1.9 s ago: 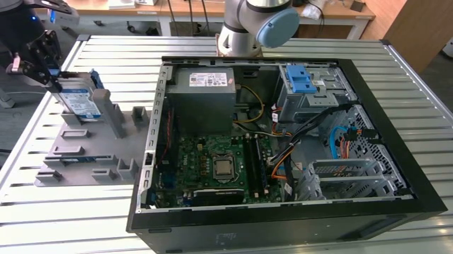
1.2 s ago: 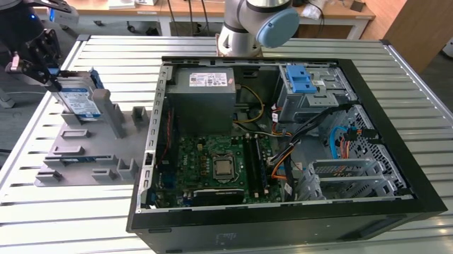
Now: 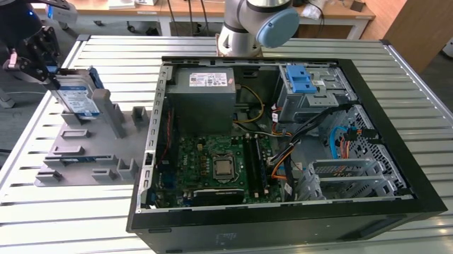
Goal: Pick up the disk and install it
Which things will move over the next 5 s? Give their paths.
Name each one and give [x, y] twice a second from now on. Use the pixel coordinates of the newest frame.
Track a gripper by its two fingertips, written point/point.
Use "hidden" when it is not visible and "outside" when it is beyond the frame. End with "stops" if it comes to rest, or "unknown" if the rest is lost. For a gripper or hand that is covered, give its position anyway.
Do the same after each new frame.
hard disk in blue caddy: [80, 95] [79, 93] [78, 92] [78, 91] [77, 90] [77, 89] [77, 88] stops
gripper: [59, 80]/[54, 89] [59, 79]/[54, 88] [58, 78]/[53, 86] [57, 77]/[52, 85] [57, 76]/[51, 84] [56, 75]/[51, 83] [55, 74]/[50, 83] [55, 73]/[49, 82] stops

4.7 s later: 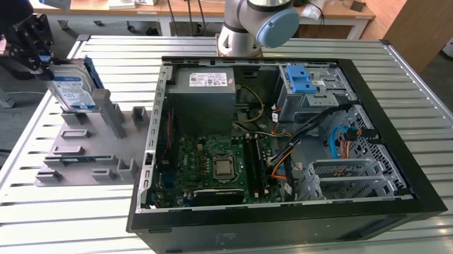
hard disk in blue caddy: [75, 85] [75, 85] [74, 84] [74, 83] [73, 82] [73, 80] [72, 80] [72, 79] stops
gripper: [53, 71]/[48, 79] [53, 70]/[47, 78] [52, 69]/[47, 77] [51, 68]/[46, 76] [51, 67]/[45, 75] [50, 66]/[44, 74] [49, 64]/[44, 73] [49, 63]/[43, 72] [48, 62]/[42, 71] stops

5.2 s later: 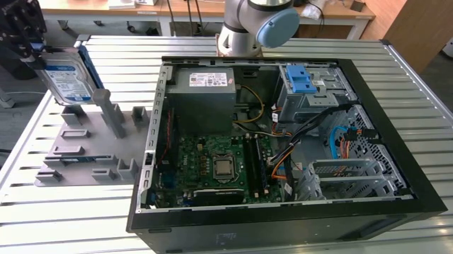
hard disk in blue caddy: [70, 75] [70, 74] [69, 73] [69, 72] [68, 71] [68, 70] [67, 68] [67, 67] [66, 66] stops
gripper: [46, 60]/[40, 68] [46, 58]/[40, 67] [45, 57]/[39, 66] [44, 56]/[38, 65] [43, 55]/[37, 63] [42, 53]/[36, 62] [42, 52]/[35, 61] [41, 51]/[34, 59] [40, 49]/[33, 58] stops

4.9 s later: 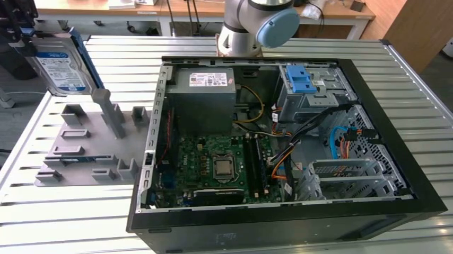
hard disk in blue caddy: [65, 63] [65, 62] [64, 61] [64, 60] [63, 59] [62, 58] [61, 56] [61, 54] [60, 53] [59, 51] [58, 50]
gripper: [38, 47]/[32, 55] [37, 45]/[31, 54] [37, 44]/[30, 52] [36, 43]/[29, 51] [35, 41]/[28, 50] [34, 40]/[27, 48] [33, 38]/[26, 47] [32, 36]/[25, 45] [31, 34]/[23, 43] [29, 33]/[22, 41] [28, 31]/[21, 39]

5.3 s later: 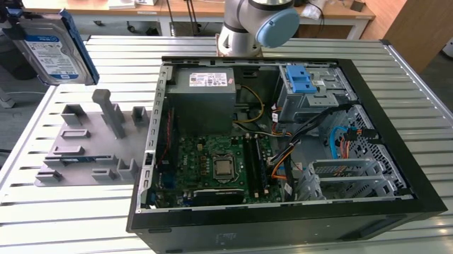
hard disk in blue caddy: [58, 49] [57, 47] [56, 45] [55, 43] [54, 40] [53, 38] [51, 36] [50, 34] [49, 32] stops
gripper: [28, 30]/[20, 38] [26, 27]/[19, 36] [25, 25]/[17, 34] [23, 23]/[15, 31] [22, 20]/[14, 28] [20, 18]/[12, 26] [18, 15]/[10, 23] [17, 13]/[9, 21] [15, 10]/[7, 19] [14, 8]/[5, 16] [12, 5]/[4, 14]

